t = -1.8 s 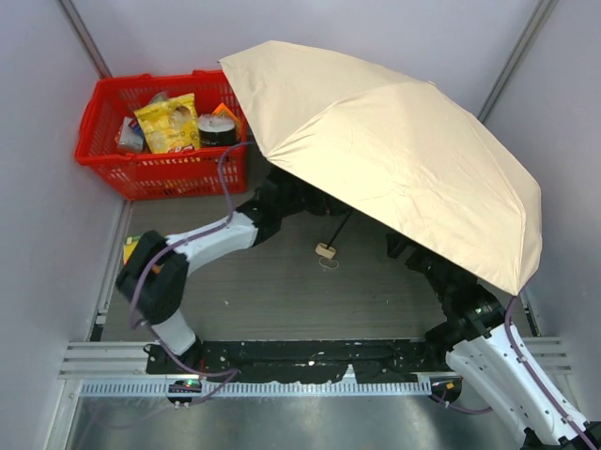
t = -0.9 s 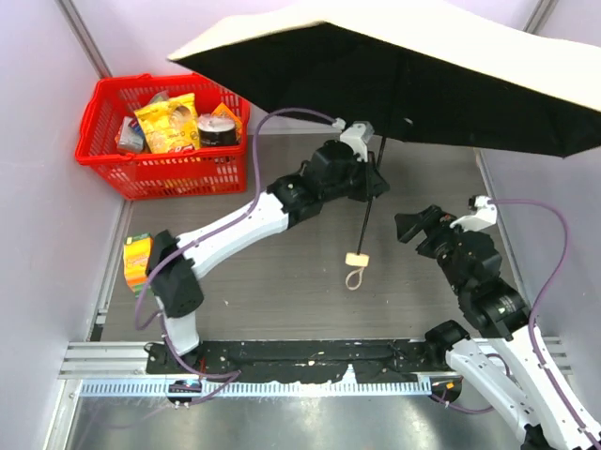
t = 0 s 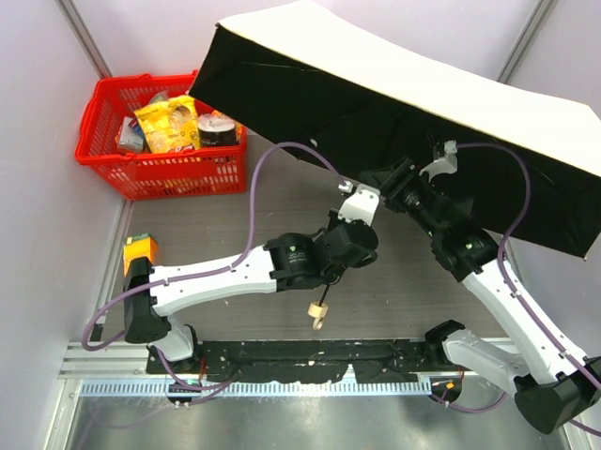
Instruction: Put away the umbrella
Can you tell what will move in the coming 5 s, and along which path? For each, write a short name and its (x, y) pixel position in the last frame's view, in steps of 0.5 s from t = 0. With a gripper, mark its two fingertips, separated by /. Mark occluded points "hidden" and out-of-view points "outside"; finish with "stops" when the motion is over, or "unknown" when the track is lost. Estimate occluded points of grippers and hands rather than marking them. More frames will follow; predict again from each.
beige folding umbrella: (402, 127) (399, 139) (388, 176) (384, 160) (385, 138) (385, 137) (385, 133) (388, 137) (391, 141) (394, 145) (394, 158)
robot's left gripper: (355, 228)/(358, 230) (342, 238)/(366, 250) (354, 245)/(372, 252) (377, 260)/(378, 260) (370, 256)/(371, 256) (376, 257)/(377, 258) (379, 257)/(380, 258) (382, 255)/(383, 256) (372, 250)/(374, 251) (389, 267)/(391, 268) (390, 281)/(391, 282)
robot's right gripper: (363, 173)/(377, 182) (363, 182)/(365, 183) (362, 185)/(363, 184) (367, 172)/(370, 173) (398, 120)/(400, 129) (388, 121)/(386, 129) (386, 112)/(383, 118) (383, 108)/(382, 113) (383, 114)/(383, 121) (389, 125)/(389, 129) (393, 137)/(392, 140)

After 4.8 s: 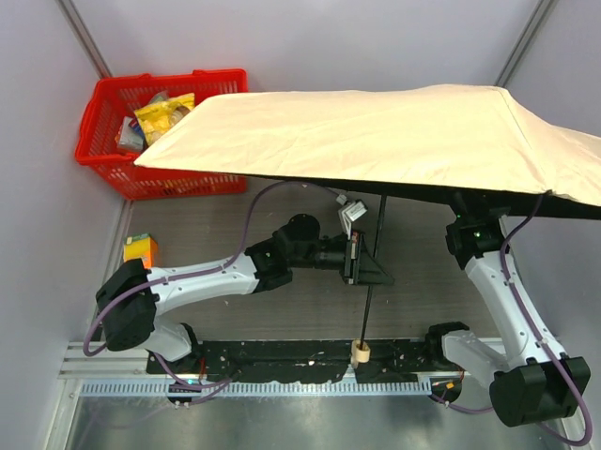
beige folding umbrella: (394, 152) (394, 168) (394, 162) (383, 138) (376, 121) (376, 118) (376, 117) (376, 117) (386, 125) (394, 137) (397, 124)
robot's left gripper: (392, 276)/(393, 277) (389, 286)/(390, 287) (387, 285)/(388, 286) (386, 253)/(387, 253) (386, 253)/(387, 253) (387, 251)/(388, 251) (388, 248)/(389, 248) (385, 247)/(386, 247) (384, 257)/(385, 257) (362, 268)/(377, 272) (354, 275)/(371, 281)
robot's right gripper: (391, 131)/(390, 134) (400, 141)/(400, 142) (393, 140)/(393, 142) (378, 124)/(374, 134) (363, 105)/(362, 116) (353, 103)/(351, 110) (350, 98)/(347, 102) (351, 107)/(349, 110) (374, 135)/(375, 138) (381, 126)/(382, 129) (402, 88)/(402, 92)

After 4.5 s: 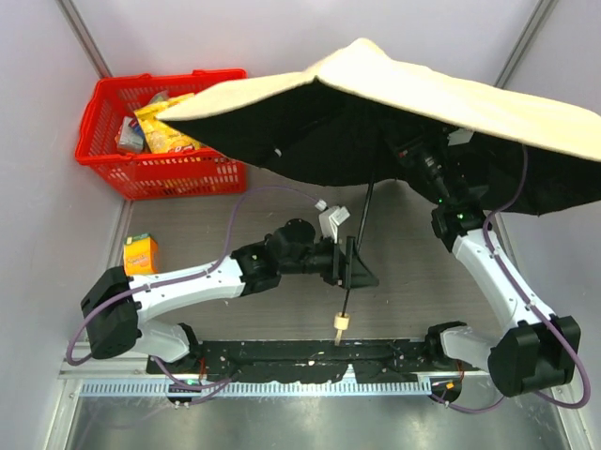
beige folding umbrella: (394, 133) (397, 123) (401, 113) (402, 108) (400, 111) (394, 124) (382, 139) (370, 154) (369, 156) stops
robot's left gripper: (362, 273)/(377, 278) (352, 274)/(369, 280) (347, 268)/(366, 276) (354, 259)/(370, 265) (362, 272)/(363, 272) (355, 283)/(355, 283) (347, 249)/(348, 249) (343, 276)/(344, 276) (351, 278)/(352, 278) (353, 280)/(353, 280) (353, 285)/(354, 285)
robot's right gripper: (382, 120)/(383, 124) (402, 87)/(403, 91) (403, 89)/(404, 93) (402, 94)/(404, 98) (403, 86)/(404, 90) (363, 173)/(366, 176) (341, 217)/(341, 217) (377, 196)/(388, 210) (379, 171)/(389, 184) (384, 155)/(390, 164) (385, 157)/(391, 164)

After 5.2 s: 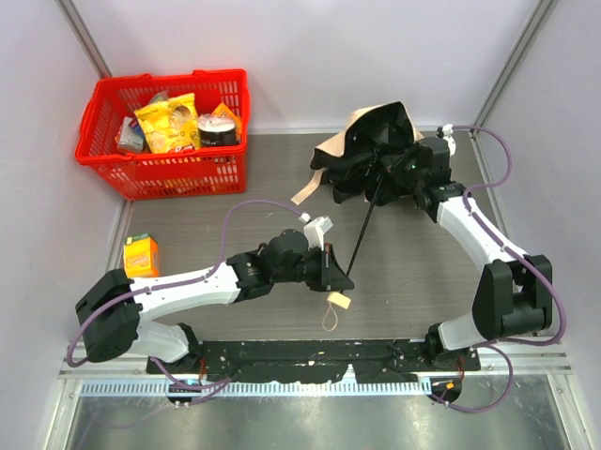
beige folding umbrella: (368, 159) (361, 173) (341, 183) (354, 189) (352, 199) (345, 210) (338, 220) (335, 227) (338, 228) (341, 229) (332, 226)
robot's left gripper: (353, 285)/(353, 285) (336, 316)/(337, 316) (344, 240)/(344, 240) (315, 243)/(335, 249) (267, 231)/(290, 237) (289, 203)/(315, 207) (298, 213)/(319, 219) (332, 211)/(344, 219) (345, 212)/(352, 215) (345, 200)/(348, 201) (326, 192)/(328, 192)
robot's right gripper: (386, 162)/(387, 164) (368, 180)/(372, 184) (343, 201)/(348, 203) (353, 201)/(359, 202) (352, 208)/(357, 205) (345, 236)/(350, 230) (344, 244)/(348, 237) (343, 246)/(347, 239) (342, 246)/(346, 238) (343, 239)/(347, 232) (349, 242)/(360, 232)

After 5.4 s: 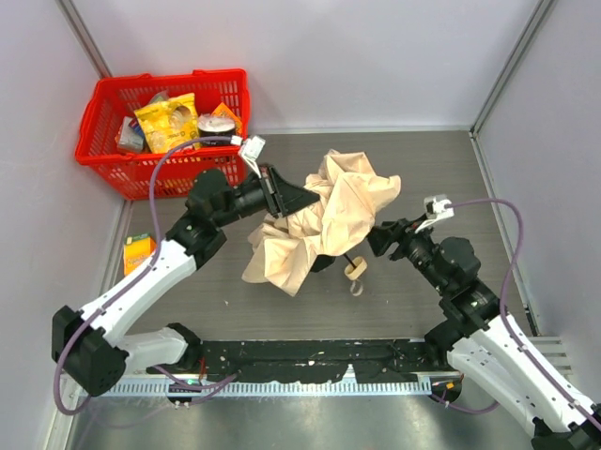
beige folding umbrella: (323, 223) (295, 208) (297, 189) (299, 184) (308, 182) (318, 180) (314, 197) (309, 210) (309, 216) (309, 212) (296, 201)
robot's left gripper: (315, 193)/(318, 194) (292, 183)/(296, 184) (293, 164)/(297, 165) (294, 159)/(298, 160) (286, 147)/(289, 146) (302, 149)/(304, 147) (309, 167)/(311, 167) (304, 182)/(305, 183) (306, 185)/(308, 186) (317, 186)/(321, 189) (295, 160)/(301, 160)
robot's right gripper: (364, 226)/(383, 222) (351, 215)/(363, 213) (337, 214)/(345, 217) (329, 210)/(333, 212) (334, 234)/(334, 234) (332, 254)/(335, 253) (356, 200)/(375, 194) (327, 210)/(348, 196) (327, 209)/(348, 195) (349, 222)/(373, 210) (297, 240)/(302, 232)

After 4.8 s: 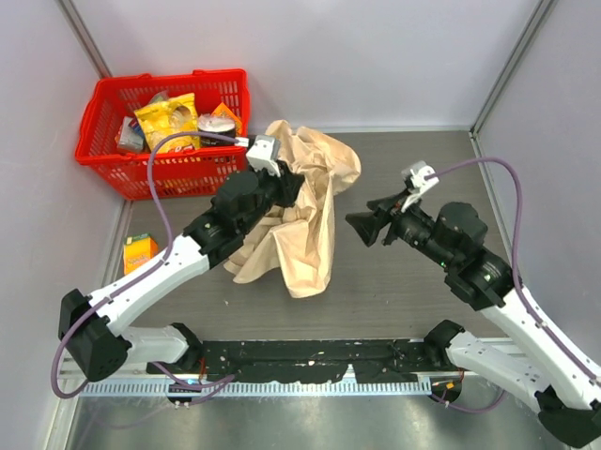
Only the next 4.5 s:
beige folding umbrella: (295, 206) (295, 210) (298, 225) (317, 219) (324, 209) (327, 221) (324, 232) (315, 233) (305, 227) (315, 219)
robot's left gripper: (298, 174)/(303, 175) (295, 168)/(300, 166) (297, 189)/(302, 186) (324, 186)/(328, 184) (325, 178)/(328, 177) (332, 188)/(334, 189) (341, 198)/(342, 200) (346, 205)/(346, 208) (356, 205)/(355, 208) (361, 192)/(361, 196)
robot's right gripper: (345, 216)/(364, 203) (278, 251)/(280, 248) (277, 232)/(277, 232) (292, 240)/(303, 227) (354, 198)/(385, 186) (347, 209)/(366, 194) (335, 217)/(353, 198) (326, 227)/(339, 207) (317, 229)/(332, 208) (315, 214)/(328, 196)

